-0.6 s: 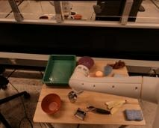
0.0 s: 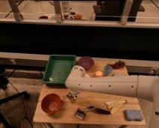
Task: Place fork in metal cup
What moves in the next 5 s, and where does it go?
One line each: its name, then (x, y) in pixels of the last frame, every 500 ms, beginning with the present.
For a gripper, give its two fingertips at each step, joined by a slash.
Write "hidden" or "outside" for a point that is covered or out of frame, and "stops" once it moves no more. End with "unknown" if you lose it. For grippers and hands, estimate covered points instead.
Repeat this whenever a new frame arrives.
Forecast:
metal fork: (71, 94) (72, 94) (73, 94) (74, 94) (73, 94) (73, 94) (73, 94) (73, 94) (74, 95) (76, 95) (78, 95)
robot gripper: (75, 94)/(73, 92) (75, 94)/(74, 93) (76, 94)/(75, 93) (77, 94)/(76, 93) (76, 94)/(74, 93) (75, 94)/(73, 93) (74, 94)/(73, 93) (74, 95)/(72, 93) (74, 96)/(72, 94) (76, 98)/(71, 93) (77, 97)/(73, 92)

